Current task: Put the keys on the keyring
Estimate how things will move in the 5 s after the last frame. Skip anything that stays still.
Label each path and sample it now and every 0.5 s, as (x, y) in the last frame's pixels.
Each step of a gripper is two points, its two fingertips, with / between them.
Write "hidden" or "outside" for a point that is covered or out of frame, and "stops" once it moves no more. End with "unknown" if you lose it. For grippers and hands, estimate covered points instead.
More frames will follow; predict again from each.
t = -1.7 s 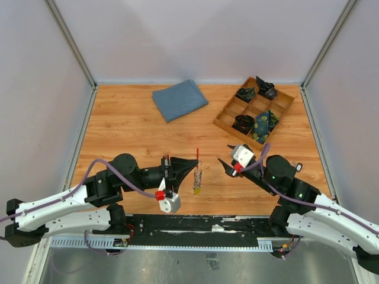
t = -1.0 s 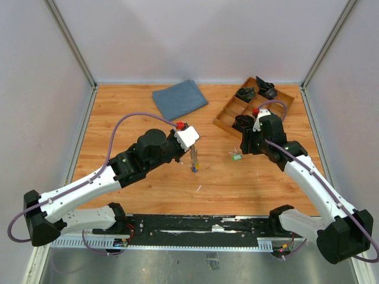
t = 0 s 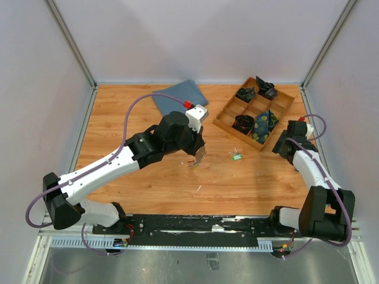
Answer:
metal keyring holder with red handle and colored tags: (198, 156) (205, 160) (211, 163) (211, 164) (213, 164) (212, 162) (201, 163) (187, 161) (184, 159) (189, 161) (191, 158)
silver key with black tag: (298, 166) hidden hidden hidden hidden hidden (281, 151) (245, 149) (218, 154) (205, 153) (199, 151)
robot's left gripper: (204, 143)/(204, 143) (213, 147)/(213, 147) (212, 148)/(212, 148) (212, 149)/(212, 149) (213, 149)/(213, 149) (212, 148)/(212, 148) (202, 148)/(202, 148) (184, 149)/(184, 149) (182, 143)/(182, 143) (188, 145)/(188, 145) (191, 143)/(191, 143)
robot's right gripper: (279, 151)/(292, 158) (290, 165)/(300, 172) (295, 172)/(301, 176) (297, 171)/(301, 173) (298, 171)/(298, 171) (299, 163)/(299, 163) (288, 150)/(288, 150) (249, 143)/(249, 143) (222, 149)/(222, 149) (208, 147)/(208, 147) (201, 146)/(201, 146)

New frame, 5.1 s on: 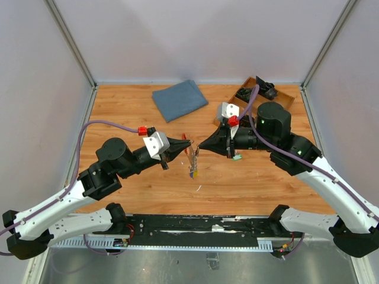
metal keyring holder with red handle and colored tags: (191, 157) (195, 156) (192, 160) (191, 158) (193, 156) (192, 157) (192, 157) (193, 162) (194, 167) (196, 172) (195, 173)
silver key with black tag: (197, 151) (195, 150) (196, 149) (197, 148) (197, 147) (197, 147) (195, 148) (196, 152) (197, 157) (198, 162) (198, 162)
robot's left gripper: (191, 142)/(191, 142) (192, 143)/(192, 143) (192, 143)/(192, 143) (192, 143)/(192, 143) (192, 142)/(192, 142) (192, 142)/(192, 142) (191, 143)/(191, 143) (190, 149)/(190, 149) (192, 154)/(192, 154) (195, 157)/(195, 157) (195, 158)/(195, 158)
robot's right gripper: (199, 146)/(199, 146) (197, 144)/(197, 144) (196, 142)/(196, 142) (197, 141)/(197, 140) (197, 140)/(197, 140) (197, 140)/(197, 139) (204, 143)/(207, 135) (203, 148)/(205, 139) (199, 154)/(199, 146) (197, 159)/(197, 152) (197, 159)/(197, 155)

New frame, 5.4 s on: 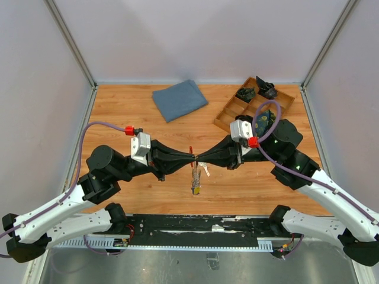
metal keyring holder with red handle and colored tags: (195, 172) (197, 169) (202, 174) (207, 171) (206, 173) (205, 175) (207, 171) (205, 174) (204, 167) (196, 170) (197, 161)
silver key with black tag: (204, 167) (207, 165) (213, 166) (219, 166) (220, 167) (218, 167) (217, 167) (215, 166) (205, 162) (200, 158) (200, 153)
robot's left gripper: (195, 158)/(195, 158) (192, 152)/(193, 158) (196, 148)/(198, 158) (199, 151)/(201, 161) (204, 154)/(206, 161) (206, 156)/(207, 161) (207, 157)/(207, 161) (207, 160)/(207, 160) (203, 159)/(203, 159) (197, 152)/(197, 152) (196, 148)/(196, 148)
robot's right gripper: (196, 158)/(196, 158) (198, 156)/(198, 155) (206, 159)/(206, 159) (212, 159)/(212, 159) (211, 161)/(211, 160) (209, 161)/(209, 161) (209, 161)/(209, 161) (208, 161)/(208, 161) (212, 155)/(213, 149) (209, 147)/(213, 142) (201, 144)/(204, 142)

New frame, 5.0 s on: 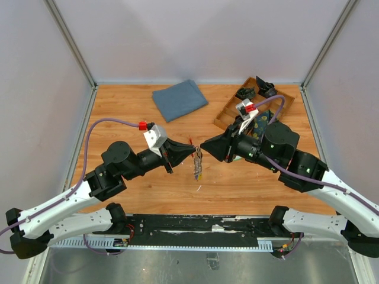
metal keyring holder with red handle and colored tags: (197, 161) (195, 165) (196, 165) (196, 164) (197, 162) (196, 165) (199, 173) (200, 175) (199, 176) (200, 177) (202, 177)
silver key with black tag: (200, 153) (199, 154) (199, 154) (199, 154) (199, 154) (199, 155) (201, 164) (202, 169) (203, 170) (204, 171) (207, 171)
robot's left gripper: (196, 148)/(196, 148) (196, 148)/(196, 148) (196, 148)/(196, 148) (196, 148)/(196, 148) (196, 149)/(196, 149) (196, 150)/(196, 150) (199, 158)/(199, 158) (199, 162)/(199, 162) (199, 163)/(199, 163) (199, 158)/(200, 165) (202, 156)/(203, 163)
robot's right gripper: (201, 144)/(204, 142) (198, 146)/(200, 145) (200, 147)/(200, 147) (202, 147)/(202, 147) (201, 148)/(201, 148) (208, 146)/(212, 140) (201, 162)/(203, 152) (201, 163)/(202, 158) (200, 163)/(200, 162) (205, 161)/(205, 161) (209, 161)/(209, 161)

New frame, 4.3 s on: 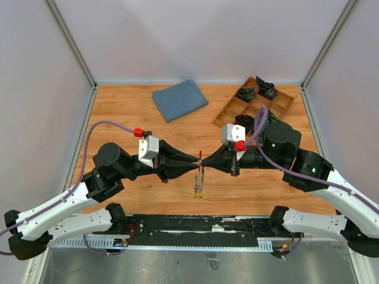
metal keyring holder with red handle and colored tags: (199, 176) (201, 177) (203, 178) (204, 178) (207, 179) (204, 174) (200, 166) (197, 161) (195, 157) stops
silver key with black tag: (203, 171) (205, 171) (208, 171) (211, 171) (212, 171) (209, 170) (204, 160) (200, 153) (197, 151) stops
robot's left gripper: (199, 160)/(199, 165) (201, 157)/(203, 163) (203, 156)/(204, 163) (206, 162)/(206, 166) (207, 163)/(208, 166) (207, 165)/(207, 165) (202, 154)/(202, 154) (195, 144)/(195, 144) stops
robot's right gripper: (201, 163)/(201, 163) (208, 159)/(208, 158) (210, 164)/(210, 164) (209, 165)/(209, 165) (209, 165)/(209, 165) (208, 165)/(208, 165) (210, 153)/(214, 145) (206, 144)/(212, 139) (197, 143)/(201, 141) (197, 144)/(202, 141) (201, 145)/(204, 144)

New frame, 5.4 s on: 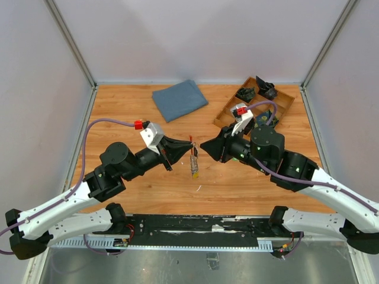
metal keyring holder with red handle and colored tags: (194, 159) (193, 161) (193, 163) (194, 163) (196, 170) (198, 178) (195, 181) (190, 187) (194, 185) (203, 179) (212, 183)
silver key with black tag: (195, 151) (193, 147) (191, 143) (194, 146) (199, 159) (200, 169) (199, 172) (197, 173) (202, 174) (210, 176) (215, 177)
robot's left gripper: (193, 144)/(193, 144) (193, 144)/(193, 144) (193, 145)/(193, 145) (193, 145)/(193, 145) (195, 153)/(195, 153) (198, 164)/(198, 164) (199, 166)/(199, 166) (199, 166)/(199, 166) (197, 160)/(198, 166) (202, 155)/(203, 162) (207, 160)/(208, 168)
robot's right gripper: (201, 144)/(204, 143) (198, 145)/(201, 143) (196, 148)/(199, 146) (199, 149)/(203, 146) (200, 164)/(202, 155) (201, 173)/(201, 165) (203, 171)/(204, 163) (199, 168)/(199, 168) (203, 165)/(203, 165) (209, 168)/(209, 168) (213, 170)/(213, 170)

